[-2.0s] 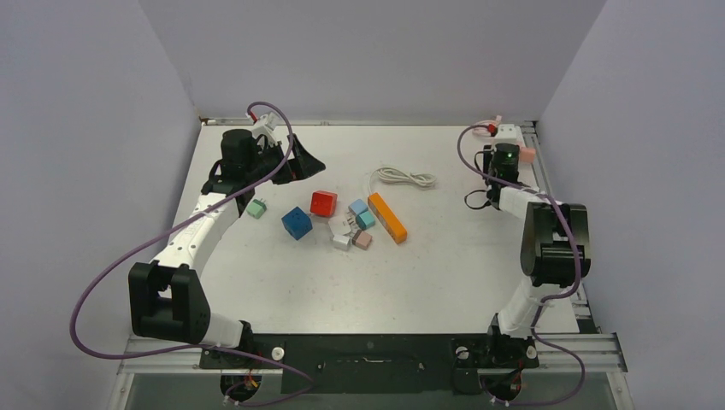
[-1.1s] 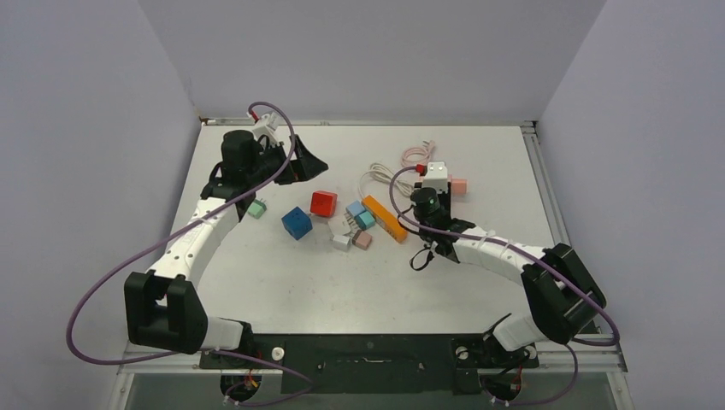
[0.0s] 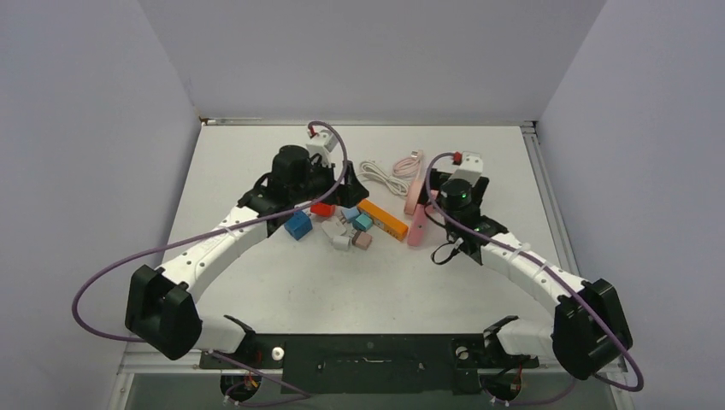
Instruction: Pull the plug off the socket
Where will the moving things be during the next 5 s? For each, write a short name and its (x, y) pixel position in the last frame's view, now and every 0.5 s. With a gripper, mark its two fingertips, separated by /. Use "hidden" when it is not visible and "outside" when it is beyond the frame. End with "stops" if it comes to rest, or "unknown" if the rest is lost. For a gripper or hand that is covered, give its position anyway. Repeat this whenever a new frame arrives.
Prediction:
pink triangular power strip: (419, 224) (419, 223) (418, 224) (419, 221) (408, 227) (397, 237) (397, 238) (398, 239) (398, 239) (397, 241) (396, 249)
round pink socket: (413, 197) (413, 197) hidden (424, 190) (409, 198) (397, 208) (397, 210) (397, 210) (397, 210) (395, 212) (392, 219)
pink cube adapter: (431, 193) (431, 193) (431, 195) (439, 192) (427, 199) (416, 208) (416, 208) (416, 208) (416, 208) (414, 210) (408, 213)
small salmon plug: hidden (446, 200) (446, 200) (454, 197) (446, 202) (436, 210) (435, 211) (435, 211) (435, 211) (433, 211) (426, 213)
coiled pink cord: (408, 165) (408, 165) (408, 165) hidden (413, 169) (409, 178) (410, 179) (410, 179) (410, 179) (406, 180) (394, 183)
robot's left gripper: (344, 186)/(369, 193) (397, 209)/(424, 220) (412, 199)/(440, 211) (422, 202)/(427, 204) (397, 211)/(403, 212) (384, 223)/(390, 223) (383, 225)/(389, 225) (384, 225)/(390, 226) (385, 226)/(390, 226) (385, 226)/(391, 227) (378, 224)/(403, 228)
robot's right gripper: (427, 185)/(459, 191) (480, 183)/(506, 197) (488, 181)/(513, 196) (486, 185)/(510, 201) (461, 188)/(482, 201) (438, 205)/(453, 221) (438, 204)/(450, 220) (436, 204)/(447, 220) (433, 206)/(443, 221) (433, 206)/(439, 215) (431, 205)/(437, 212)

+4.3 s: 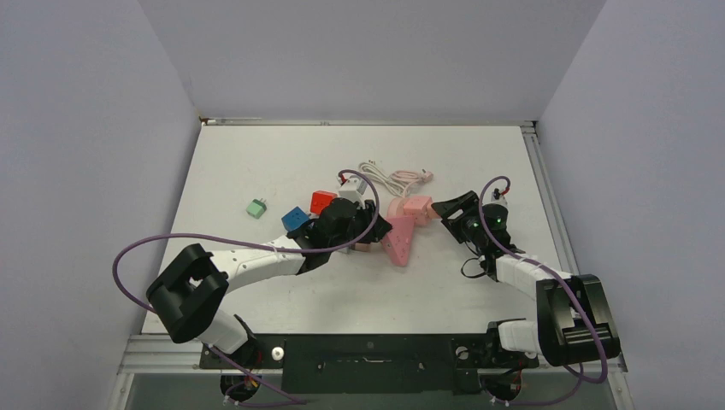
pink triangular power strip: (398, 239) (396, 246) (395, 253) (394, 259) (394, 259) (394, 259) (395, 260) (394, 262) (393, 264) stops
round pink socket: (397, 210) (393, 216) (390, 223) (387, 229) (387, 229) (387, 229) (388, 230) (387, 233) (384, 236) stops
pink cube adapter: (416, 208) (410, 212) (405, 216) (400, 219) (399, 219) (399, 219) (397, 220) (393, 222) (390, 225) stops
small salmon plug: (435, 211) (428, 212) (421, 214) (416, 215) (415, 215) (415, 215) (413, 215) (410, 216) (405, 218) stops
dusty pink plug: (361, 243) (359, 245) (357, 246) (354, 248) (353, 249) (352, 250) (351, 251) (349, 253) stops
coiled pink cord: (410, 179) (398, 182) (386, 185) (375, 187) (373, 187) (372, 188) (370, 187) (368, 189) (366, 193) hidden hidden
robot's left gripper: (385, 226)/(391, 227) (379, 228)/(403, 232) (370, 195)/(393, 198) (374, 220)/(394, 221) (374, 222)/(394, 222) (372, 223)/(392, 223) (370, 218)/(391, 220) (372, 205)/(390, 208) (377, 214)/(392, 214) stops
robot's right gripper: (433, 206)/(441, 218) (433, 206)/(439, 213) (425, 208)/(433, 212) (409, 215)/(418, 215) (407, 214)/(416, 214) (406, 214)/(416, 214) (406, 215)/(415, 214) (401, 217)/(411, 215) (397, 219)/(406, 217) stops

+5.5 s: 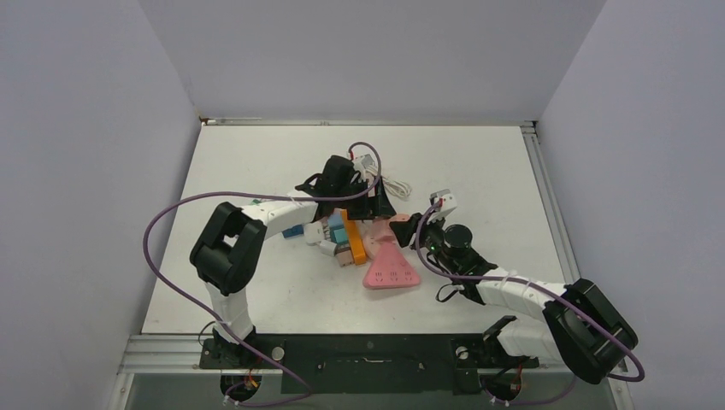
pink triangular power strip: (391, 268) (392, 269) (394, 270) (395, 270) (401, 272) (404, 274) (404, 273) (404, 272) (405, 272) (407, 274) (413, 272)
round pink socket: (381, 241) (381, 241) (381, 243) (382, 244) (389, 246) (394, 248) (395, 247) (395, 247) (397, 247) (401, 248) (405, 246)
pink cube adapter: (385, 229) (384, 229) (384, 231) (385, 231) (391, 233) (396, 234) (398, 233) (399, 233) (402, 233) (407, 233) (412, 230)
robot's left gripper: (377, 218)/(396, 216) (380, 219)/(394, 217) (383, 219)/(393, 217) (385, 219)/(393, 218) (387, 222)/(394, 222) (363, 214)/(381, 213) (381, 231)/(395, 231) (384, 232)/(395, 231) (386, 231)/(395, 230) (391, 234)/(397, 233) (396, 232)/(401, 232)

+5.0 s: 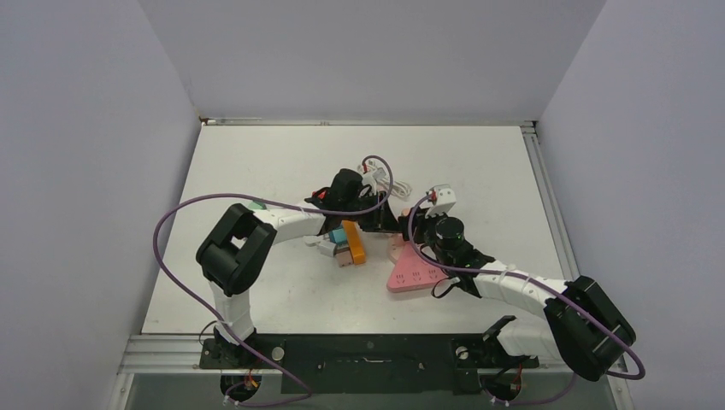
small salmon plug: (411, 216) (412, 217) (412, 219) (413, 214) (413, 209) (408, 201) hidden (365, 227) stops
robot's left gripper: (397, 232)/(402, 232) (397, 233)/(402, 233) (398, 233)/(402, 233) (398, 233)/(402, 233) (395, 233)/(403, 233) (362, 194)/(383, 195) (299, 175)/(326, 175) (299, 177)/(326, 177) (301, 179)/(327, 179) (302, 181)/(328, 181) (309, 186)/(335, 186)
robot's right gripper: (401, 216)/(413, 214) (400, 218)/(412, 215) (400, 219)/(412, 216) (400, 218)/(413, 215) (403, 210)/(416, 207) (403, 202)/(416, 200) (363, 211)/(375, 207) (358, 224)/(369, 221) (354, 224)/(375, 218) (373, 197)/(404, 192) (395, 226)/(426, 222)

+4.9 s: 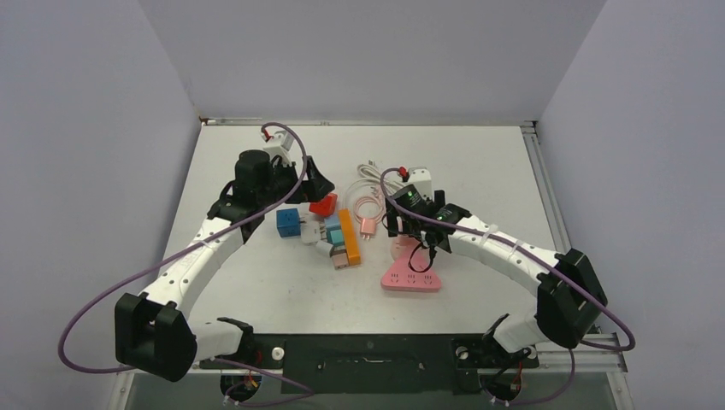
round pink socket: (409, 248) (409, 248) (405, 245) (393, 237) (394, 240) (394, 240) (395, 240) (395, 240) (395, 240) (395, 244) (395, 246)
pink cube adapter: (409, 236) (409, 236) (406, 231) (397, 220) (394, 224) (394, 224) (395, 223) (396, 223) (397, 223) (395, 227) (394, 229)
coiled pink cord: (367, 206) (367, 206) (364, 204) (359, 202) (351, 206) hidden hidden hidden hidden hidden hidden
robot's left gripper: (309, 186)/(334, 186) (311, 187)/(337, 187) (316, 190)/(340, 190) (344, 216)/(365, 215) (363, 232)/(378, 231) (375, 237)/(384, 235) (382, 239)/(386, 238) stops
robot's right gripper: (396, 225)/(426, 221) (398, 236)/(427, 232) (396, 229)/(415, 227) (389, 219)/(407, 215) stops

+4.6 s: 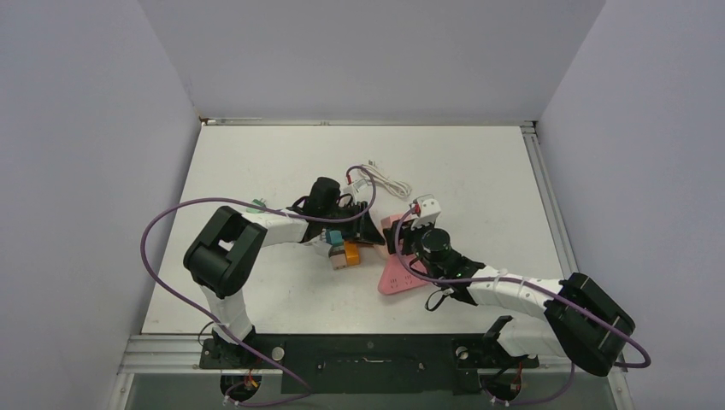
pink triangular power strip: (402, 275) (402, 275) (402, 275) (402, 275) (402, 273) (400, 271) (392, 267) (378, 267) (359, 266) stops
round pink socket: (395, 246) (395, 246) (395, 247) (395, 246) (395, 243) (393, 242) (386, 240) (371, 237) (353, 233) stops
pink cube adapter: (394, 229) (395, 229) (395, 230) (396, 229) (396, 226) (395, 226) (390, 222) (392, 211) (387, 208) (375, 211) (378, 212)
robot's left gripper: (381, 243)/(384, 242) (382, 239)/(385, 238) (381, 241)/(385, 240) (380, 243)/(384, 242) (382, 239)/(385, 239) (379, 240)/(383, 239) (373, 237)/(377, 236) (369, 234)/(373, 234) (340, 235)/(344, 234) stops
robot's right gripper: (385, 229)/(403, 223) (390, 223)/(407, 219) (387, 227)/(405, 222) (385, 230)/(404, 224) (391, 224)/(408, 220) (387, 227)/(405, 221) (382, 224)/(401, 217) (406, 194)/(425, 192) (378, 210)/(395, 207) (364, 213)/(382, 209) (362, 209)/(387, 204)

